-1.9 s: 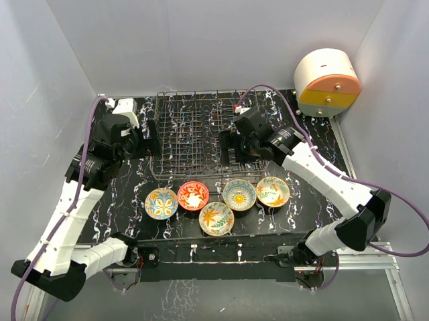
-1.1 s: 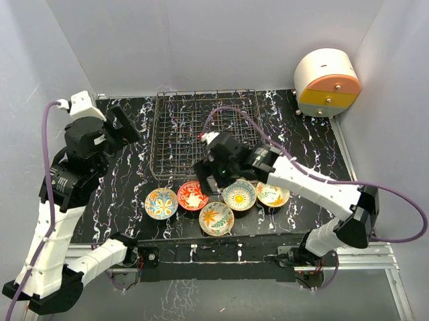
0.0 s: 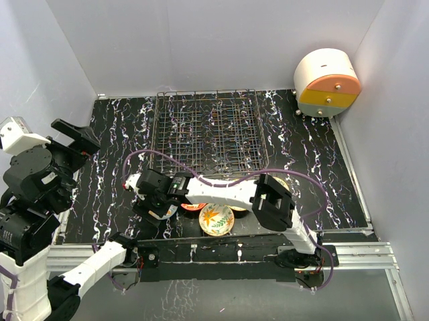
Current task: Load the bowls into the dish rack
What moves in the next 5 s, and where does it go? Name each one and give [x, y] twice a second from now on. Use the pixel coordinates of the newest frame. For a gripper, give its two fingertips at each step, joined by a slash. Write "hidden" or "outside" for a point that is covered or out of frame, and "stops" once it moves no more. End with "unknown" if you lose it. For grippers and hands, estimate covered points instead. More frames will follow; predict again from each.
blue and orange floral bowl: [162, 204] hidden [157, 204] [162, 173] [169, 136] [168, 144] [167, 149] [167, 152] [168, 155] [169, 159] [175, 158]
robot's left gripper: [62, 149]/[89, 127] [62, 150]/[88, 129] [60, 151]/[86, 129] [59, 150]/[86, 128] [61, 149]/[88, 128] [67, 151]/[93, 129] [67, 149]/[94, 128] [67, 146]/[94, 126] [68, 144]/[96, 124] stops
robot's right gripper: [150, 224]/[158, 208] [154, 225]/[159, 214] [147, 215]/[148, 214] [137, 202]/[138, 200] [165, 125]/[166, 126] [166, 138]/[166, 139] [165, 138]/[165, 139] [166, 139]/[166, 140] [167, 143]/[167, 144] [166, 142]/[167, 144] [169, 150]/[171, 157]

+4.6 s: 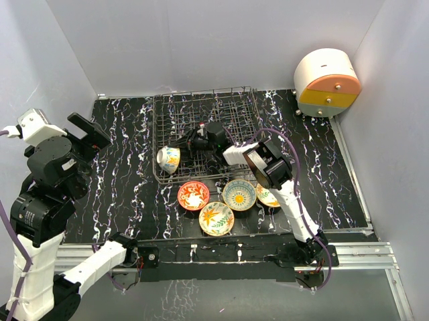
blue and orange floral bowl: [169, 159] [177, 158] [184, 156] [192, 155] [192, 157] [183, 155] [175, 152] [177, 159] [177, 161] [179, 162] [183, 160]
robot's left gripper: [69, 144]/[97, 124] [70, 144]/[97, 124] [70, 144]/[97, 124] [71, 142]/[99, 123] [72, 143]/[100, 123] [72, 142]/[100, 123] [76, 139]/[104, 120] stops
robot's right gripper: [168, 147]/[169, 149] [169, 150]/[172, 159] [176, 143]/[184, 152] [182, 144]/[193, 150] [182, 144]/[185, 147] [174, 141]/[174, 143] [167, 136]/[167, 138] [170, 145]/[170, 147] [170, 146]/[172, 153] [171, 149]/[177, 157] [171, 147]/[183, 153]

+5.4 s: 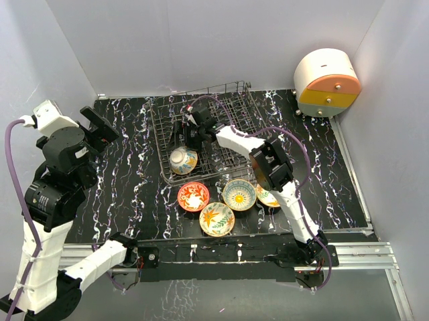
cream bowl with orange flower and green leaves: [217, 219] [217, 219] [217, 219] [217, 219] [217, 219] [217, 219] [217, 219] [216, 217] [201, 175] [178, 135] [165, 125]
robot's left gripper: [78, 139]/[105, 120] [80, 138]/[107, 120] [82, 136]/[110, 118] [82, 134]/[110, 116] [84, 138]/[111, 120] [79, 147]/[106, 128] [74, 153]/[101, 133] [73, 157]/[100, 138] [67, 156]/[93, 136] [71, 154]/[96, 134] [78, 151]/[104, 132]
robot's right gripper: [168, 150]/[184, 153] [174, 152]/[191, 148] [179, 131]/[199, 125] [184, 196]/[199, 177] [203, 234]/[215, 215] [204, 233]/[214, 219] [204, 233]/[211, 224] [209, 229]/[210, 227] [178, 206]/[179, 205] [171, 126]/[172, 127] [166, 115]/[166, 115]

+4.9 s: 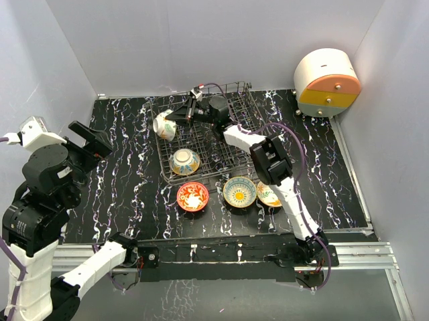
cream bowl with orange flower and green leaves: [164, 125] [168, 126] [168, 133] [171, 136] [175, 136] [178, 136] stops
robot's right gripper: [166, 117]/[166, 118] [169, 118]/[169, 119] [169, 124]/[169, 125] [171, 129]/[172, 132] [179, 126]/[181, 132] [178, 124]/[189, 136] [181, 130]/[197, 140] [193, 126]/[213, 130] [212, 181]/[236, 170] [184, 218]/[197, 199] [178, 218]/[187, 203]

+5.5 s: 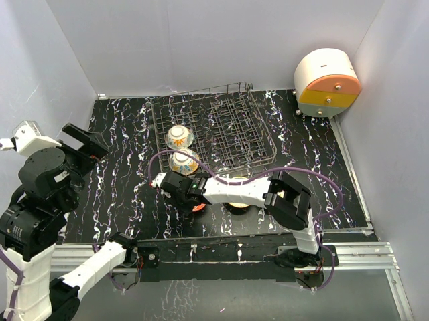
red patterned bowl: [192, 197] [179, 184] [167, 140] [168, 108] [171, 105] [174, 104] [174, 110] [172, 107] [175, 110] [177, 113] [182, 113]
robot's right gripper: [183, 210]/[185, 207] [171, 210]/[172, 209] [173, 120]/[174, 120] [171, 105]/[171, 106] [177, 90]/[177, 91] [178, 96]/[178, 97] [178, 102]/[178, 104] [178, 100]/[178, 101] [178, 104]/[178, 105] [188, 106]/[189, 109] [193, 106]/[195, 113]

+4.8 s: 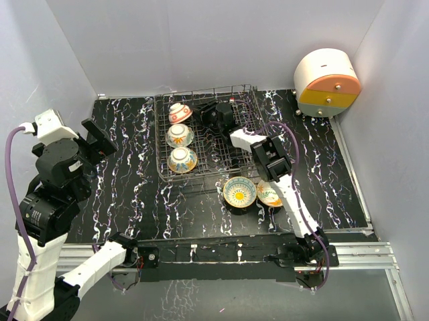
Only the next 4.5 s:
robot's left gripper: [74, 147]/[104, 132] [75, 146]/[105, 131] [77, 145]/[108, 130] [100, 135]/[131, 128] [160, 109]/[185, 109] [179, 105]/[200, 107] [177, 95]/[198, 96] [176, 104]/[195, 105] [180, 104]/[195, 105] [181, 104]/[191, 105]
robot's right gripper: [191, 107]/[193, 112] [197, 106]/[200, 114] [197, 100]/[203, 108] [203, 107]/[217, 113] [229, 100]/[252, 102] [249, 118]/[272, 120] [250, 123]/[272, 126] stops

